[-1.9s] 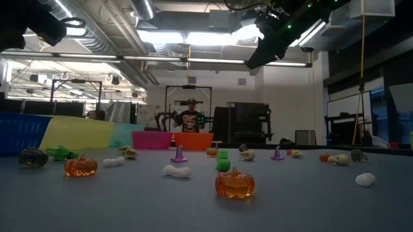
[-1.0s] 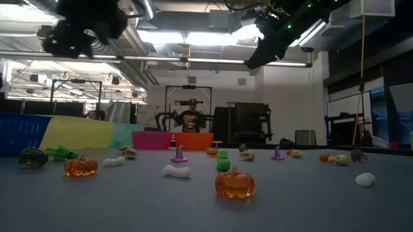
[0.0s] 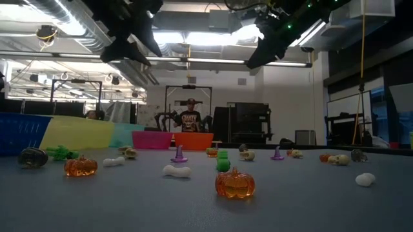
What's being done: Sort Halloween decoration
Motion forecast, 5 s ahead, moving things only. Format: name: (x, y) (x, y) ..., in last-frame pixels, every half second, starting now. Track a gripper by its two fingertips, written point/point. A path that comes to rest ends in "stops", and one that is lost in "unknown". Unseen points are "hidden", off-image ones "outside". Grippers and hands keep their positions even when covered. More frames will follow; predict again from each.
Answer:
robot's left gripper: (153, 66)/(161, 56) (153, 66)/(159, 60) (154, 65)/(159, 59) (154, 65)/(159, 59) (153, 66)/(159, 61) (154, 62)/(159, 56) (162, 52)/(165, 45) (165, 83)/(167, 79) (162, 92)/(162, 88) (187, 92)/(188, 86) (180, 143)/(180, 142)
robot's right gripper: (247, 67)/(250, 69) (245, 64)/(248, 66) (246, 65)/(249, 67) (246, 65)/(249, 67) (246, 65)/(249, 67) (246, 65)/(249, 67) (246, 65)/(249, 67) (246, 65)/(249, 67) (246, 65)/(249, 67) (246, 65)/(249, 67) (242, 81)/(245, 82)

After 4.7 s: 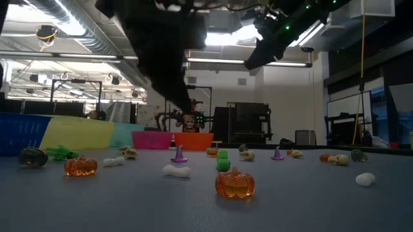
purple witch hat: (179, 155) (179, 155) (179, 155) (179, 155) (179, 155) (178, 152) (178, 149) (180, 127) (181, 105) (175, 105) (166, 109)
robot's left gripper: (188, 113)/(189, 108) (182, 147)/(182, 146) (181, 159)/(181, 160) (180, 160)/(180, 161) (180, 160)/(180, 161) (180, 160)/(180, 160) (179, 156)/(179, 156) (182, 133)/(182, 132) (186, 101)/(186, 100) (175, 106)/(175, 106) (164, 111)/(164, 111)
robot's right gripper: (245, 68)/(248, 70) (241, 88)/(244, 89) (241, 90)/(244, 91) (241, 90)/(244, 91) (241, 90)/(244, 91) (241, 90)/(244, 91) (241, 90)/(244, 91) (241, 90)/(244, 91) (241, 90)/(244, 91) (241, 90)/(244, 91) (238, 86)/(240, 89)

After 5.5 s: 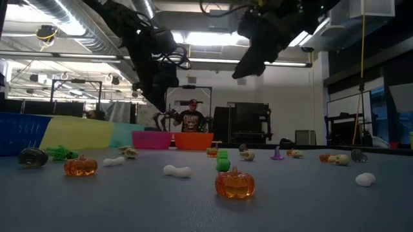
robot's left gripper: (163, 111)/(164, 111) (162, 111)/(165, 111) (162, 111)/(166, 111) (163, 110)/(167, 111) (163, 110)/(167, 110) (164, 110)/(168, 110) (164, 110)/(168, 110) (164, 110)/(168, 110) (164, 110)/(168, 110) (164, 110)/(168, 110) (161, 98)/(165, 98)
robot's right gripper: (236, 70)/(234, 77) (236, 62)/(231, 68) (218, 59)/(217, 64) (213, 109)/(211, 111) (212, 144)/(209, 142) (213, 153)/(210, 151) (217, 156)/(216, 155) (215, 154)/(214, 154) stops

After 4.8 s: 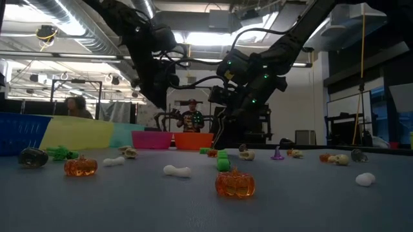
green plastic toy: (206, 151) (206, 151) (206, 151) (206, 151) (205, 147) (203, 130) (199, 110) (189, 84) (194, 95) (194, 108) hidden
robot's left gripper: (161, 108)/(165, 108) (155, 78)/(159, 77) (133, 75)/(137, 75) (105, 81)/(108, 81) (102, 79)/(106, 80) (102, 79)/(106, 80) (103, 79)/(107, 80) (103, 79)/(107, 80) (103, 79)/(108, 80) (104, 80)/(108, 80) (83, 77)/(87, 74)
robot's right gripper: (214, 154)/(214, 154) (214, 154)/(214, 154) (214, 154)/(214, 154) (214, 154)/(214, 154) (214, 153)/(214, 153) (211, 131)/(210, 131) (208, 112)/(208, 111) (193, 85)/(193, 85) (199, 94)/(199, 94) (197, 113)/(198, 113) (201, 117)/(202, 115)

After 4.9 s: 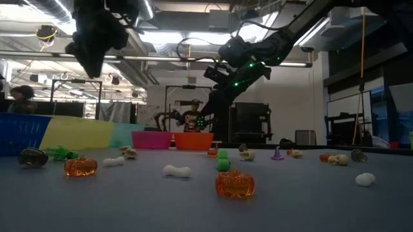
robot's left gripper: (93, 79)/(98, 77) (49, 63)/(55, 60) (23, 53)/(29, 50) (3, 83)/(13, 82) outside/(5, 136) (9, 137)/(20, 139) (4, 153)/(15, 155) (6, 154)/(13, 155) (6, 154)/(10, 154) (10, 145)/(14, 145) (13, 115)/(17, 115)

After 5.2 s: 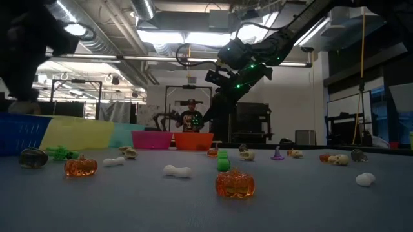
robot's left gripper: (15, 99)/(19, 99) (43, 79)/(46, 80) (56, 85)/(59, 85) (62, 88)/(64, 89) (84, 94)/(86, 94) (125, 90)/(128, 90) (120, 89)/(125, 89) (120, 89)/(128, 90) (142, 86)/(149, 82) (152, 67)/(157, 57) (162, 22)/outside
robot's right gripper: (203, 120)/(205, 118) (203, 120)/(205, 118) (203, 120)/(205, 118) (203, 120)/(205, 118) (203, 120)/(204, 118) (203, 120)/(204, 118) (203, 120)/(204, 118) (203, 120)/(204, 118) (212, 100)/(213, 99) (230, 89)/(230, 89) (229, 86)/(229, 87)

